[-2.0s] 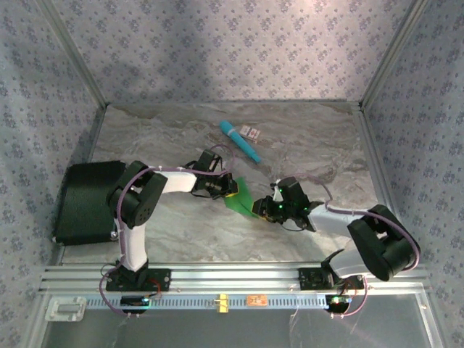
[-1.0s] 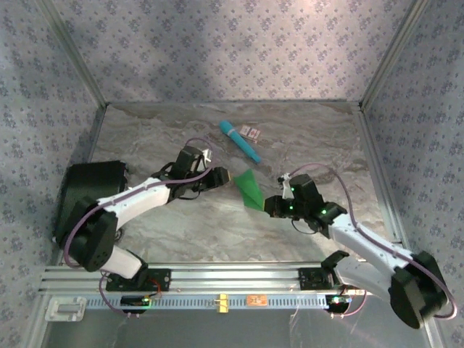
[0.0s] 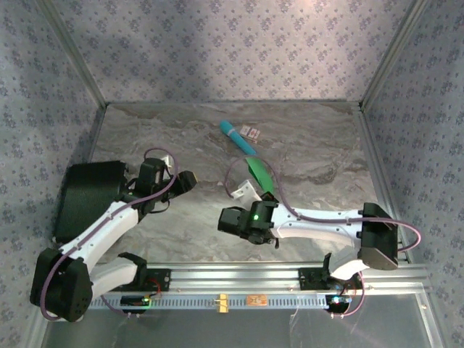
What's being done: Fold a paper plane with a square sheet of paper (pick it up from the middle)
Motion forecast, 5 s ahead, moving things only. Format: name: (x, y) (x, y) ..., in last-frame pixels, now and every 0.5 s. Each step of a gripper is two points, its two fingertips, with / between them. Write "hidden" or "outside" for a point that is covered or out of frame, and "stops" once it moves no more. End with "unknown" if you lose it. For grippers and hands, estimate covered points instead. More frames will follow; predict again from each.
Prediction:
green folded paper: (261, 176) (264, 179) (256, 189) (249, 198) (247, 201) stops
robot's left gripper: (181, 185)/(194, 179) (174, 188)/(188, 179) (174, 190)/(188, 180) (176, 191)/(189, 181) (187, 194)/(199, 185) (200, 192)/(210, 186) (208, 188)/(215, 183) (227, 182)/(231, 180) (246, 190)/(249, 189) (242, 196)/(244, 196) (242, 196)/(244, 196)
robot's right gripper: (267, 196)/(268, 196) (271, 197)/(272, 197) (262, 205)/(262, 205) (242, 226)/(249, 218) (259, 207)/(264, 207) (246, 214)/(248, 214) (243, 210)/(246, 213) (258, 194)/(262, 197) (266, 202)/(270, 205) (263, 206)/(269, 210) (258, 201)/(263, 206)

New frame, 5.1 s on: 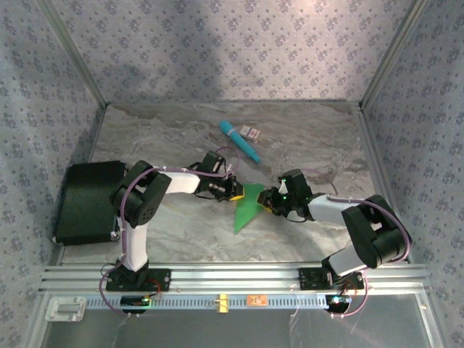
robot's left gripper: (242, 196)/(244, 196) (242, 196)/(244, 196) (242, 196)/(244, 196) (242, 196)/(244, 195) (239, 193)/(245, 192) (233, 203)/(241, 204) (238, 213)/(249, 219) (242, 213)/(252, 223) (241, 215)/(246, 220) stops
robot's right gripper: (257, 201)/(262, 205) (253, 198)/(257, 201) (252, 193)/(256, 196) (254, 195)/(255, 195) (263, 197)/(263, 197) (261, 197)/(264, 200) (262, 196)/(263, 197) stops

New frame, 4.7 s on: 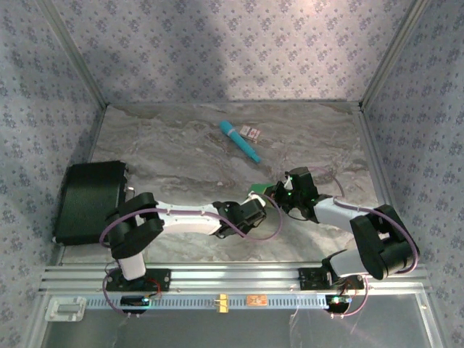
robot's right gripper: (263, 195)/(263, 195) (262, 196)/(262, 196) (262, 196)/(262, 196) (262, 195)/(263, 196) (271, 190)/(277, 195) (278, 192)/(285, 199) (275, 198)/(282, 204) (267, 204)/(274, 209) (264, 205)/(270, 210) stops

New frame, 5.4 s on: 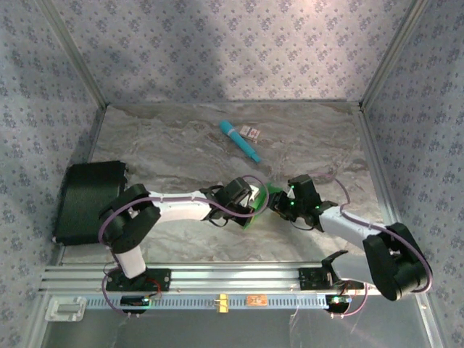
green folded paper: (261, 201) (265, 200) (267, 201) (267, 201) (267, 200) (268, 200) (268, 200) (268, 201) (271, 202) stops
robot's left gripper: (250, 216)/(251, 217) (253, 217)/(253, 217) (254, 219)/(254, 219) (253, 218)/(255, 220) (251, 219)/(254, 221) (250, 216)/(254, 219) (251, 215)/(254, 217) (251, 215)/(253, 216) (257, 218)/(257, 218) (259, 221)/(259, 221) (259, 222)/(259, 222)
robot's right gripper: (265, 203)/(272, 208) (276, 200)/(282, 206) (272, 193)/(279, 201) (272, 196)/(276, 201) (276, 197)/(277, 198) (279, 197)/(279, 198) (279, 197)/(279, 198) (279, 197)/(279, 198) (279, 197)/(283, 201) (293, 198)/(298, 204) (292, 203)/(297, 209)

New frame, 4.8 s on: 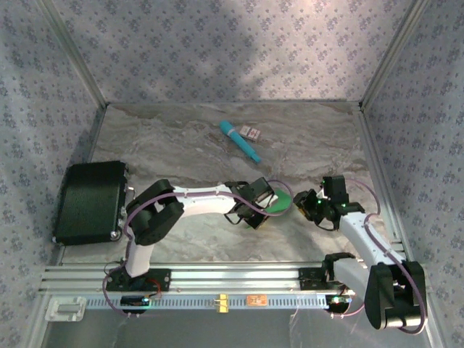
green folded paper: (275, 204) (269, 204) (268, 203) (266, 201) (266, 199) (267, 200) (268, 200) (270, 200) (272, 200) stops
robot's left gripper: (259, 222)/(259, 222) (255, 222)/(255, 222) (247, 218)/(247, 218) (252, 218)/(253, 218) (255, 218)/(255, 218) (257, 219)/(257, 219) (259, 219)/(259, 219) (263, 219)/(263, 219) stops
robot's right gripper: (293, 202)/(298, 208) (285, 203)/(290, 208) (283, 201)/(288, 206) (279, 202)/(284, 206) (273, 205)/(276, 207) (266, 205)/(268, 206) (264, 207)/(266, 208) (264, 205)/(265, 206) (267, 201)/(269, 203) (273, 199)/(274, 200) (273, 199)/(275, 200)

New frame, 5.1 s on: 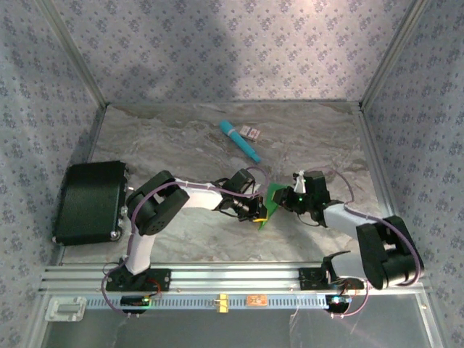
robot's left gripper: (266, 219)/(267, 219) (266, 219)/(266, 219) (266, 219)/(266, 219) (266, 219)/(266, 219) (266, 219)/(266, 219) (266, 219)/(266, 219) (264, 221)/(265, 221) (262, 223)/(263, 222) (260, 225)/(260, 225) (258, 226)/(258, 226) (253, 221)/(253, 221)
robot's right gripper: (272, 197)/(274, 199) (267, 206)/(268, 207) (268, 207)/(270, 208) (268, 206)/(270, 207) (265, 204)/(267, 205) (268, 204)/(270, 205) stops

